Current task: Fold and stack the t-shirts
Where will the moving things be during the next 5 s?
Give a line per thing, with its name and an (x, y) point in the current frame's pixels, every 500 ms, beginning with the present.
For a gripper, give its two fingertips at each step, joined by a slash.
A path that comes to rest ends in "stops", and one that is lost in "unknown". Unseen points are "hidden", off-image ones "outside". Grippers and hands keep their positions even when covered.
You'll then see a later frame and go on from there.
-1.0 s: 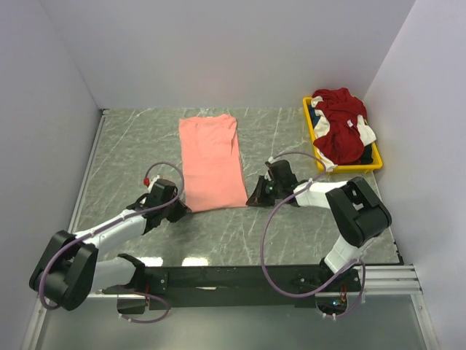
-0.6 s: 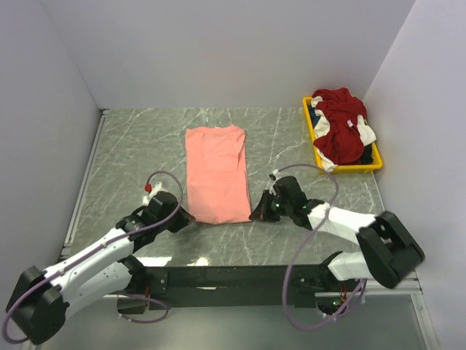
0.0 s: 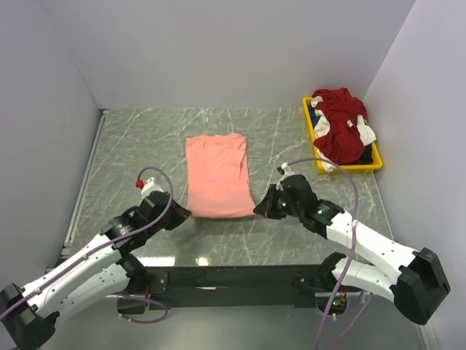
salmon pink t-shirt: (218, 177) (217, 167) (217, 159) (217, 154) (217, 154) (217, 154) (217, 154) (198, 162) (165, 176) (125, 201) (116, 211)
robot's left gripper: (190, 212)/(190, 212) (184, 172)/(184, 172) (190, 128)/(190, 128) (178, 136)/(188, 126) (187, 153)/(194, 148) (187, 158)/(195, 152) (185, 157)/(195, 151) (190, 155)/(190, 155) (140, 190)/(140, 190) (100, 220)/(100, 220) (96, 234)/(95, 232)
robot's right gripper: (255, 210)/(255, 210) (249, 169)/(249, 169) (244, 128)/(244, 128) (253, 124)/(262, 129) (238, 143)/(244, 144) (241, 156)/(248, 157) (243, 158)/(249, 159) (243, 146)/(254, 149) (242, 171)/(254, 173) (240, 184)/(251, 185) (243, 193)/(255, 193)

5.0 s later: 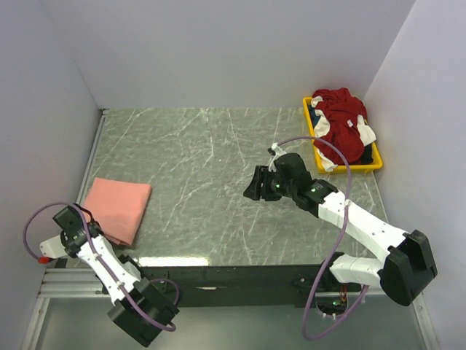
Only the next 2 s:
robot's left gripper: (96, 235)/(94, 231) (93, 239)/(84, 214) (133, 197)/(143, 173) (206, 183)/(228, 174) (215, 177)/(237, 171)
robot's right gripper: (243, 194)/(255, 194) (243, 197)/(260, 196) (245, 193)/(264, 193) (260, 180)/(282, 183) (275, 183)/(298, 188)

